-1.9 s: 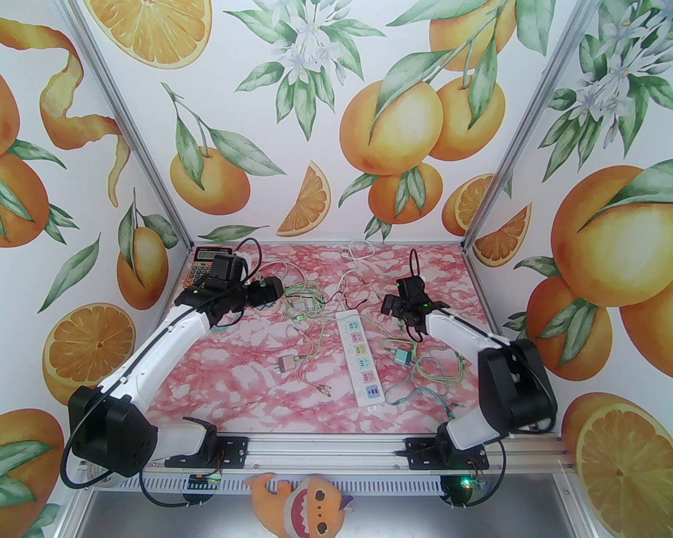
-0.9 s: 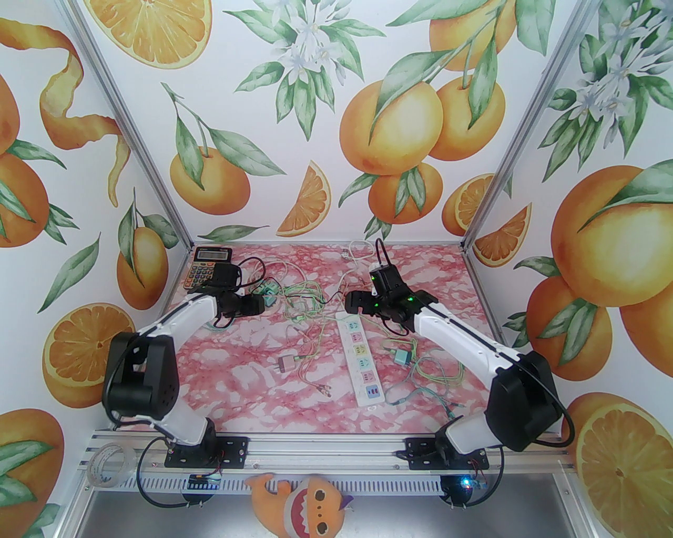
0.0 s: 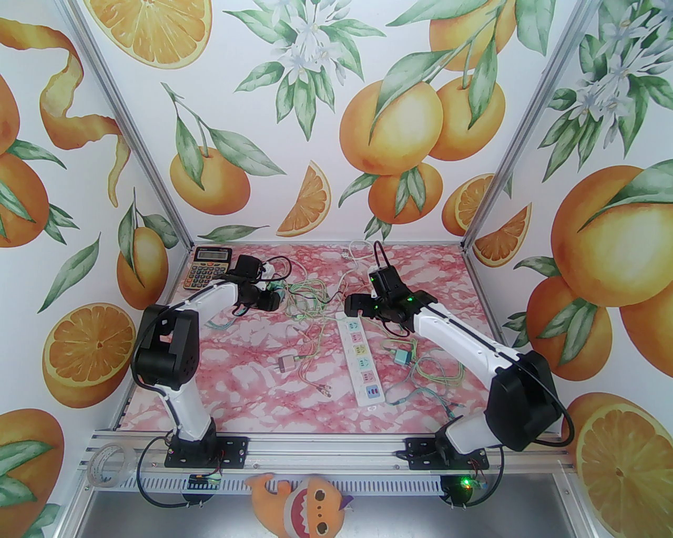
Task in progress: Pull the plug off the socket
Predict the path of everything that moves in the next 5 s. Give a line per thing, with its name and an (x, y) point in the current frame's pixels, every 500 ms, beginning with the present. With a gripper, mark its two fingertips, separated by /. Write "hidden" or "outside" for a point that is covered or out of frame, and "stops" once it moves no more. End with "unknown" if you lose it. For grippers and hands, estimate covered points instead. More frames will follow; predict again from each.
round socket: (272, 293) (275, 306) (278, 318) stops
left gripper: (278, 299)/(273, 290) (280, 312)/(276, 302) (282, 324)/(279, 314) stops
right gripper: (346, 316)/(347, 306) (327, 321)/(328, 311) (309, 326)/(309, 315) (295, 327)/(295, 316) (286, 326)/(286, 315) stops

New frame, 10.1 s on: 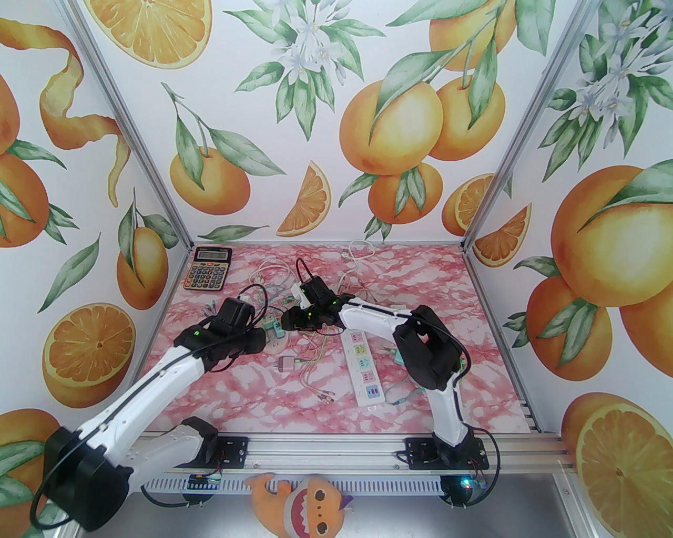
teal plug with black cable: (279, 329) (269, 336) (269, 334) hidden hidden (259, 377) (268, 378) stops
left gripper: (265, 343)/(262, 331) (266, 336)/(263, 326) (274, 327)/(270, 316) (272, 339)/(268, 331) (269, 356)/(261, 351) (267, 372)/(254, 371) (278, 377)/(261, 373) (282, 355)/(274, 345) (275, 336)/(271, 325) stops
right gripper: (282, 329)/(282, 319) (294, 343)/(294, 332) (295, 341)/(295, 331) (294, 337)/(294, 327) (298, 335)/(298, 324) (301, 333)/(301, 322) (303, 331)/(303, 321) (304, 332)/(304, 321) (299, 334)/(299, 323) (295, 336)/(295, 325) (290, 337)/(290, 326)

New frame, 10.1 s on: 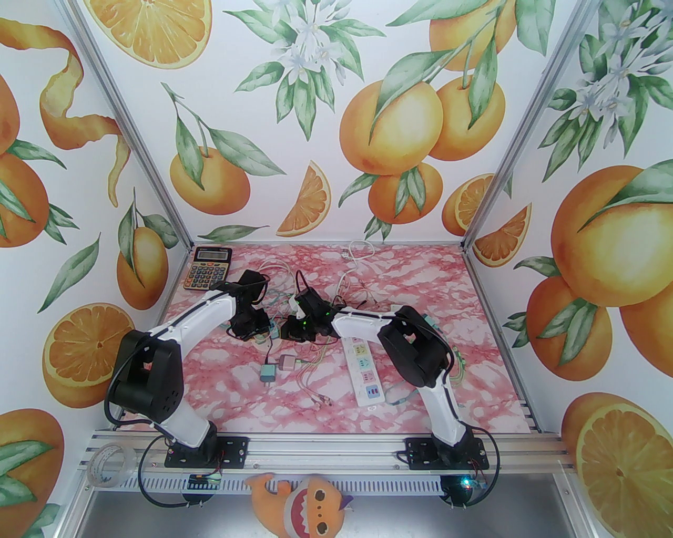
teal plug with black cable: (267, 373) (267, 373) (267, 373) (267, 373) (267, 372) (267, 369) (267, 366) (267, 363) stops

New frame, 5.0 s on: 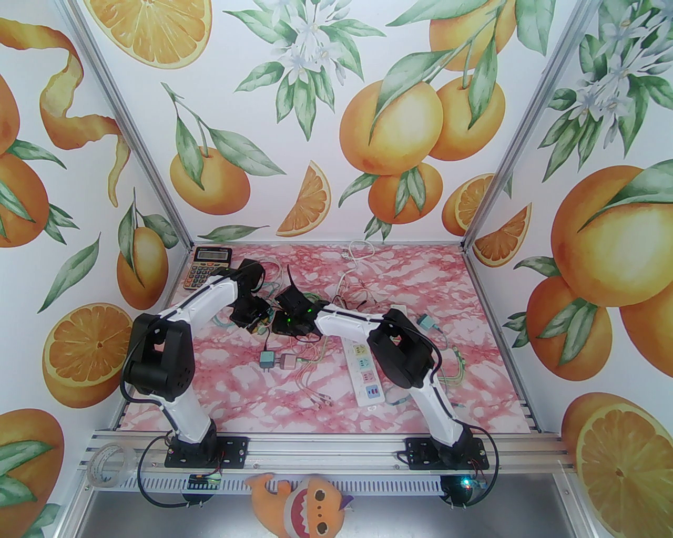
light green plug: (261, 327) (259, 327) (258, 328) (258, 328) (257, 328) (256, 327) (254, 325) (250, 329) (247, 346) (247, 358) (253, 365)
pink charger: (288, 361) (288, 361) (288, 361) (288, 361) (288, 361) (288, 361) (288, 361) (288, 361) (293, 361) (302, 360) (307, 360)
left gripper: (256, 331)/(266, 320) (254, 330)/(265, 321) (252, 331)/(263, 322) (252, 331)/(263, 322) (252, 331)/(262, 322) (251, 331)/(261, 322) (249, 329)/(259, 319) (244, 334)/(255, 324) (242, 352)/(253, 341) (243, 361)/(255, 349) (253, 363)/(265, 349)
right gripper: (270, 330)/(271, 317) (269, 330)/(270, 317) (269, 330)/(270, 317) (269, 330)/(270, 317) (269, 330)/(270, 317) (268, 330)/(269, 317) (268, 330)/(269, 317) (269, 331)/(270, 318) (280, 339)/(280, 327) (297, 350)/(294, 338) (299, 348)/(297, 336)

